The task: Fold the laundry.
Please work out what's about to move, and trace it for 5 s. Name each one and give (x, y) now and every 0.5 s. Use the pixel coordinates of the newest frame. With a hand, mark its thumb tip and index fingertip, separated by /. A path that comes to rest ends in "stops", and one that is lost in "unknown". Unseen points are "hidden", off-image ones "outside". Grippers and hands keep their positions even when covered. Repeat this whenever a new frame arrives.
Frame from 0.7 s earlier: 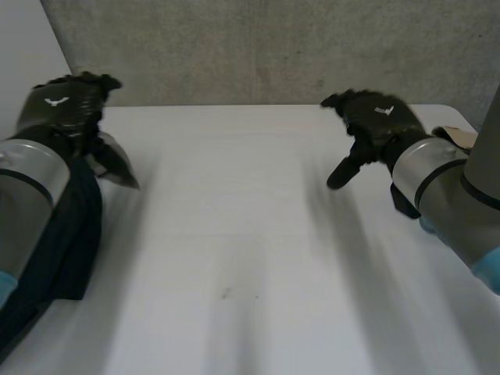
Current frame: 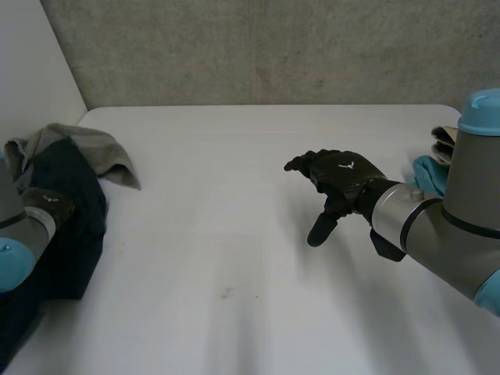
dark navy shorts: (37, 244) (139, 250) (199, 259) (199, 266) (203, 259) (221, 199) (255, 232) (262, 245) (258, 244) (254, 244) (250, 244)
left robot hand: (59, 242)/(78, 209) (146, 227)/(157, 179) (170, 248)/(185, 193) (128, 298)/(150, 255) (128, 267)/(141, 245) (88, 115)/(100, 99) (141, 144)/(150, 135) (175, 177)/(187, 124) (169, 175)/(181, 109) (157, 169)/(167, 100) (152, 191)/(161, 122)
right robot hand: (313, 241)/(286, 167) (337, 223)/(309, 151) (337, 249)/(301, 180) (310, 298)/(271, 248) (307, 256)/(286, 230) (381, 108)/(365, 85) (345, 122)/(329, 103) (337, 176)/(315, 131) (359, 204)/(329, 149) (383, 228)/(346, 168) (399, 253)/(358, 193)

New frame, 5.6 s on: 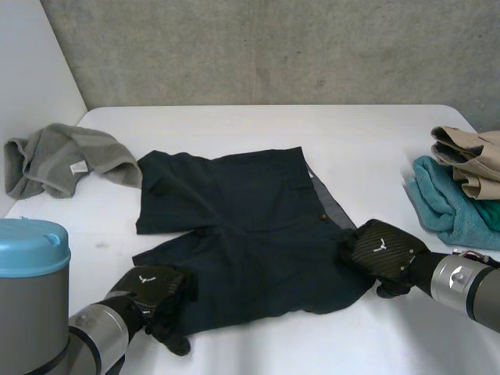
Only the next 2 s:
left robot hand: (184, 350)/(193, 293) (169, 317)/(180, 294) (162, 288)/(175, 265) (171, 285)/(183, 257) (180, 333)/(196, 302)
right robot hand: (381, 292)/(342, 255) (377, 262)/(360, 241) (370, 246)/(352, 223) (348, 245)/(329, 222) (353, 259)/(332, 235)

